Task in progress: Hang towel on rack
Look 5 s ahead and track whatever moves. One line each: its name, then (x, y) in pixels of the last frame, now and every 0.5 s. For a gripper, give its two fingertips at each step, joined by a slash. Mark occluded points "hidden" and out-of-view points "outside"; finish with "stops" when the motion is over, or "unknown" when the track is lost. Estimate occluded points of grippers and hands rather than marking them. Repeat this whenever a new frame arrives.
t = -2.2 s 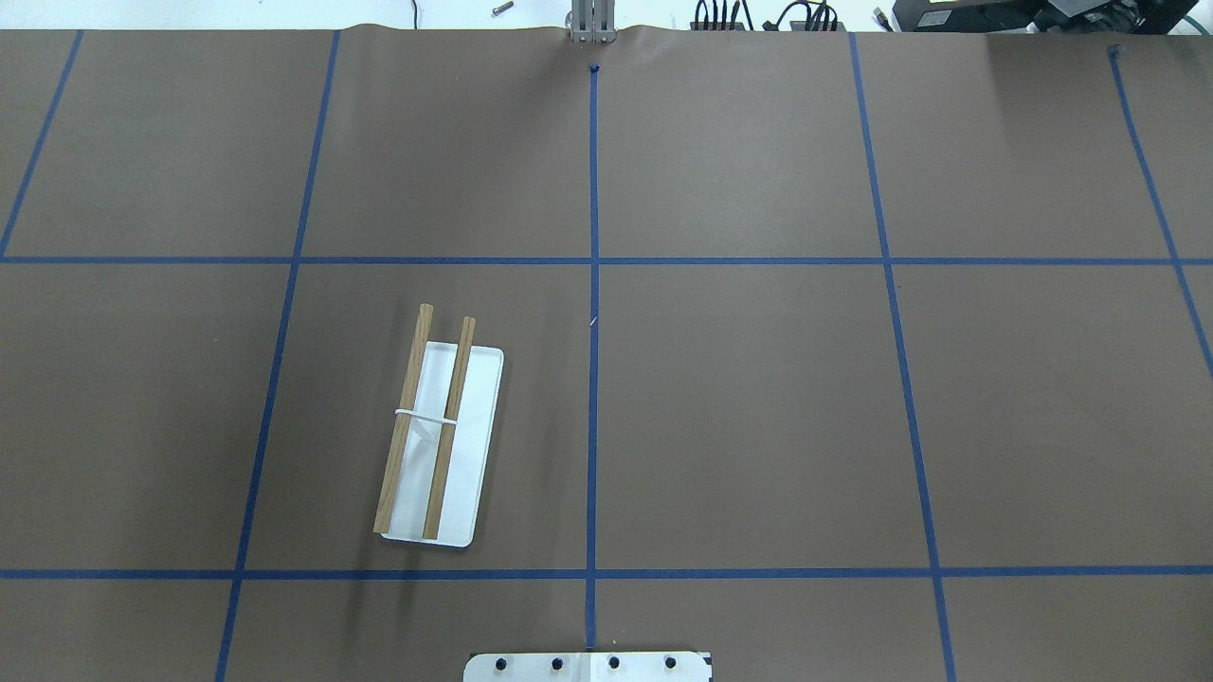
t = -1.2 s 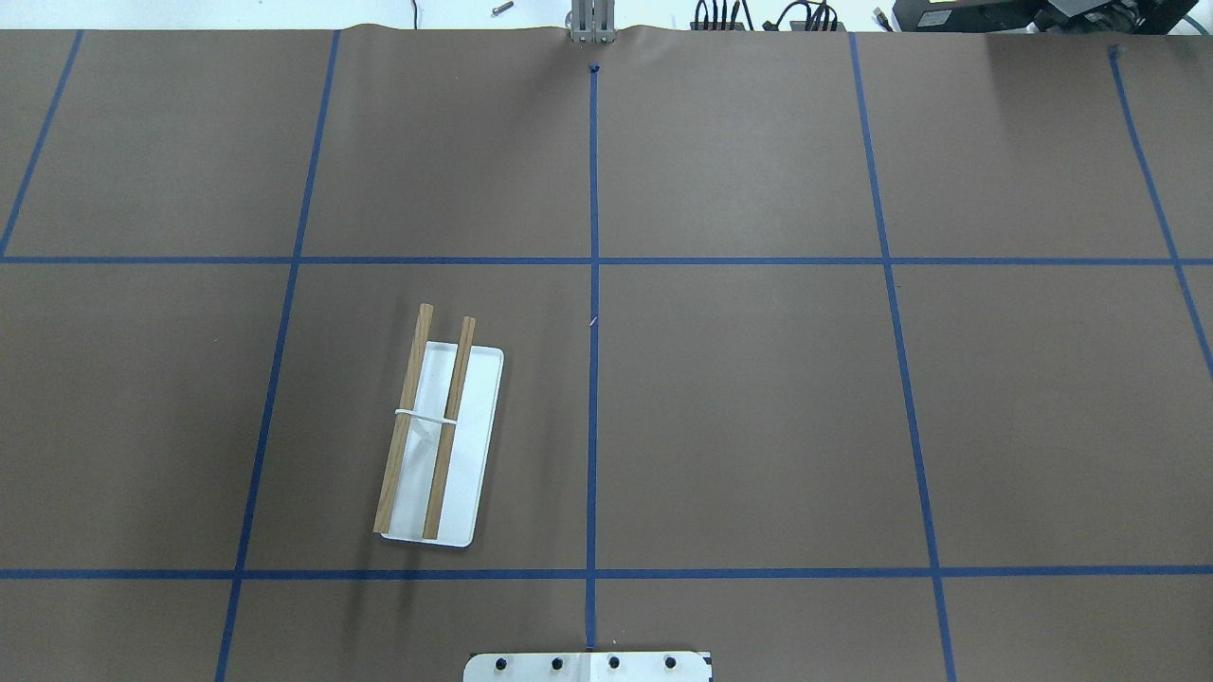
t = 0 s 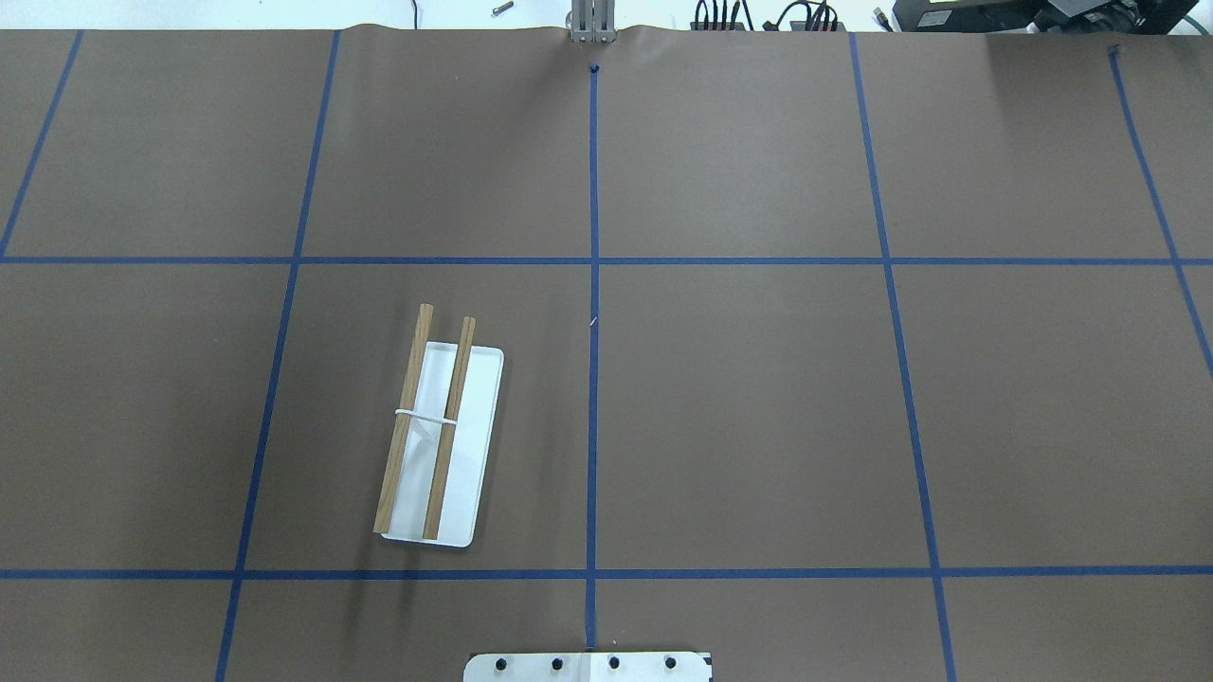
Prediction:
grey and blue towel: hidden hidden (1137, 250) (1020, 204) (865, 179) (720, 209) (640, 251) (594, 281) (578, 299) (570, 308) (569, 311)
robot's left gripper: outside outside outside outside outside/(47, 76) (201, 120)/(267, 73) (366, 170)/(432, 114) (428, 199)/(491, 147) (468, 225)/(526, 182) (484, 234)/(542, 192) (507, 235)/(537, 213)
robot's right gripper: outside outside (1194, 211)/(1194, 210) (1067, 102)/(1067, 102) (883, 95)/(884, 95) (733, 136)/(734, 135) (643, 182)/(644, 181) (591, 214)/(592, 214) (568, 232)/(569, 232) (558, 252)/(559, 251) (553, 249)/(553, 249)

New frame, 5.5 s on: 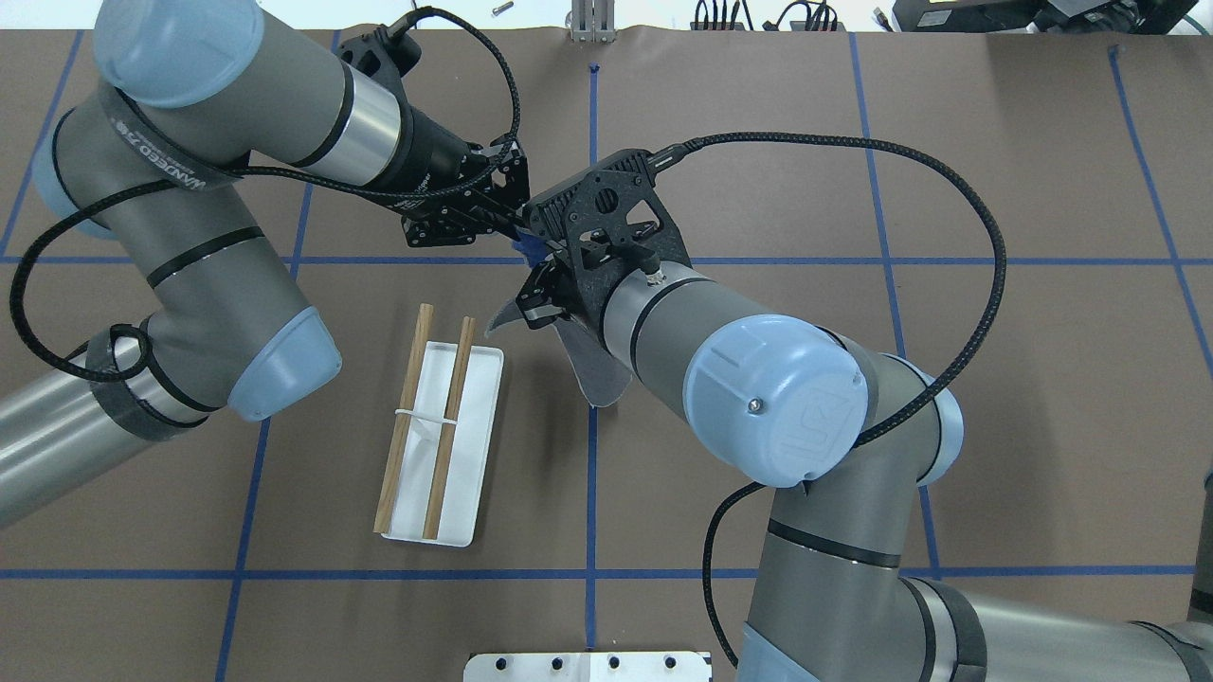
grey and blue towel: (569, 316) (562, 325) (552, 327) (532, 335) (499, 359) (460, 390) (426, 388) (412, 380) (428, 385) (438, 386) (438, 386)
robot's left gripper: (519, 232)/(530, 224) (523, 226)/(524, 225) (522, 224)/(523, 223) (509, 232)/(510, 231) (473, 281)/(474, 281) (381, 334)/(382, 334) (301, 345)/(302, 345) (269, 326)/(270, 326) (244, 311)/(274, 319) (134, 242)/(198, 261) outside
robot's right gripper: (552, 249)/(553, 248) (551, 248)/(552, 248) (538, 259)/(593, 241) (665, 209)/(747, 195) (815, 145)/(895, 127) (947, 120)/(1021, 93) (1056, 109)/(1125, 79) (1102, 109)/(1169, 77) (1122, 110)/(1189, 81) outside outside

